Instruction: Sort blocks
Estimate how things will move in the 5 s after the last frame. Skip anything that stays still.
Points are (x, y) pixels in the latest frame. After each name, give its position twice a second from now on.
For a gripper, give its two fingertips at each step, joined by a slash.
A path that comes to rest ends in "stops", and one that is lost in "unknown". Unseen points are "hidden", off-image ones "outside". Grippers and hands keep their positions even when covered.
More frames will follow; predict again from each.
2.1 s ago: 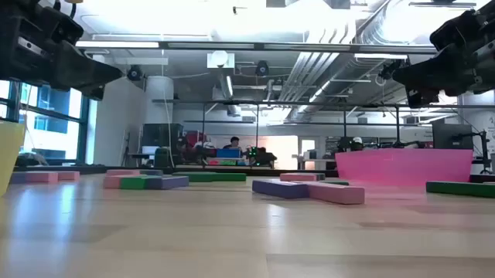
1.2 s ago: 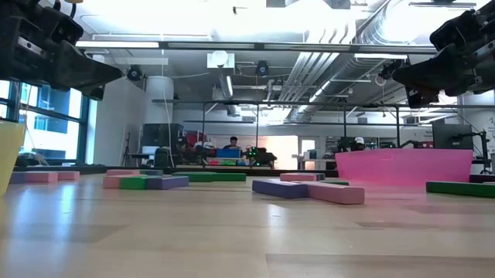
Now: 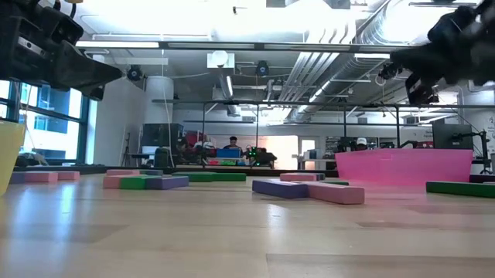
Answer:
green block: (463, 189) (463, 189) (463, 189) (463, 189) (464, 189) (465, 189) (395, 113) (353, 68) hidden hidden hidden
robot's right gripper: (389, 55)/(389, 55) outside outside (429, 112)/(426, 115) (453, 179)/(454, 174) (466, 204)/(466, 201) (380, 123)/(381, 124) (358, 93)/(361, 92) (379, 153)/(383, 153) (388, 172)/(395, 171) (380, 148)/(392, 145)

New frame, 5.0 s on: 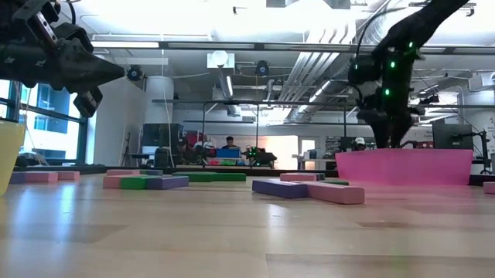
pink block: (491, 188) (491, 188) (491, 188) (491, 188) (486, 187) (466, 177) (439, 66) hidden hidden hidden hidden
robot's right gripper: (380, 148)/(392, 145) (376, 113)/(387, 114) (467, 129)/(474, 132) outside outside (484, 191)/(485, 189) (441, 60)/(438, 66) outside outside outside outside/(490, 122)

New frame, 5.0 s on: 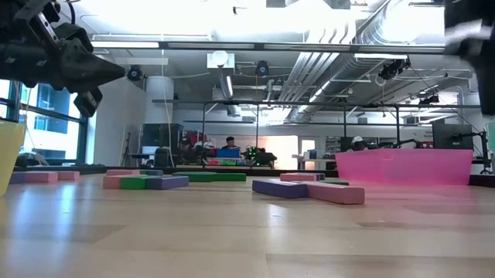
purple block: hidden hidden hidden hidden hidden hidden hidden hidden (453, 170) (332, 101) (311, 45)
robot's left gripper: (124, 75)/(124, 75) (124, 75)/(124, 75) (124, 75)/(124, 75) (124, 75)/(124, 75) (124, 75)/(124, 75) (125, 75)/(125, 75) (125, 76)/(125, 76) (125, 76)/(125, 76) (126, 76)/(126, 76) (123, 17)/(123, 17) (169, 18)/(169, 18)
robot's right gripper: outside/(490, 122) outside outside outside (464, 152)/(463, 152) outside outside outside (449, 185)/(441, 181) (308, 83)/(308, 84) (304, 35)/(303, 39)

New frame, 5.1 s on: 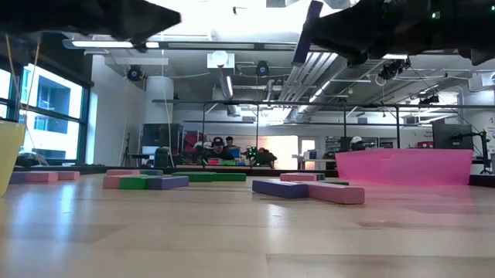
purple block: (307, 33) (314, 23) (317, 21) (320, 33) (321, 32) (321, 34) (318, 48) hidden hidden hidden hidden
robot's left gripper: (185, 19)/(185, 19) (257, 59)/(258, 53) (313, 74)/(322, 65) (321, 56)/(330, 43) (325, 50)/(328, 45) (326, 50)/(328, 45) (320, 62)/(323, 59) (174, 1)/outside outside outside outside
robot's right gripper: (305, 29)/(304, 33) (316, 14)/(313, 20) (316, 15)/(314, 21) (316, 33)/(314, 37) (316, 31)/(314, 38) (318, 21)/(314, 34) outside outside/(337, 2) outside/(336, 8) outside/(336, 12) (352, 26)/(339, 47)

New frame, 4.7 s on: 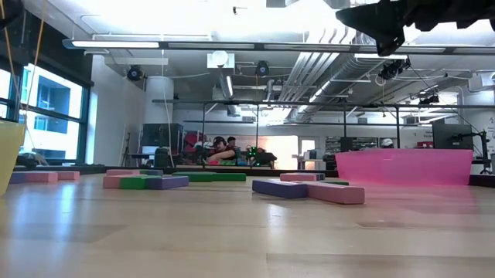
green block: (332, 185) (332, 185) (332, 185) (332, 185) (332, 185) (332, 185) (332, 185) (328, 129) (364, 118) hidden hidden
robot's left gripper: outside outside (168, 2)/outside (252, 105)/(246, 97) (281, 161)/(276, 163) (276, 169)/(276, 167) (252, 154)/(251, 156) (230, 153)/(230, 160) (240, 144)/(245, 148) stops
robot's right gripper: outside/(336, 17) (351, 41)/(339, 59) (351, 54)/(339, 68) (348, 84)/(342, 97) (354, 95)/(345, 104) (334, 170)/(325, 167) (330, 197)/(322, 193) (315, 130)/(315, 130) (378, 108)/(382, 109) (392, 157)/(397, 157) (385, 168)/(393, 167)

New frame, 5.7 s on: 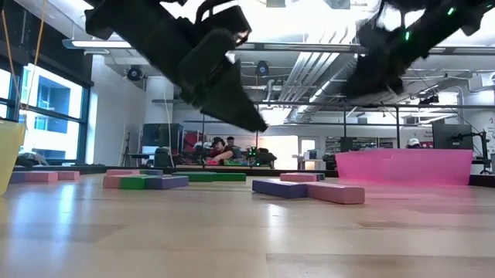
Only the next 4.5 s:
pink block: (331, 192) (331, 192) (333, 192) (339, 192) (371, 164) hidden hidden hidden hidden hidden
robot's left gripper: (258, 128)/(266, 127) (275, 104)/(287, 95) (271, 80)/(285, 63) (268, 82)/(281, 67) (266, 84)/(280, 70) (267, 83)/(281, 68) (267, 84)/(281, 69) (267, 84)/(281, 69) (267, 84)/(281, 70) (286, 101)/(288, 93)
robot's right gripper: (337, 90)/(342, 96) (342, 74)/(332, 85) (312, 153)/(319, 154) (330, 203)/(342, 196) (384, 111)/(385, 111) outside outside outside outside outside

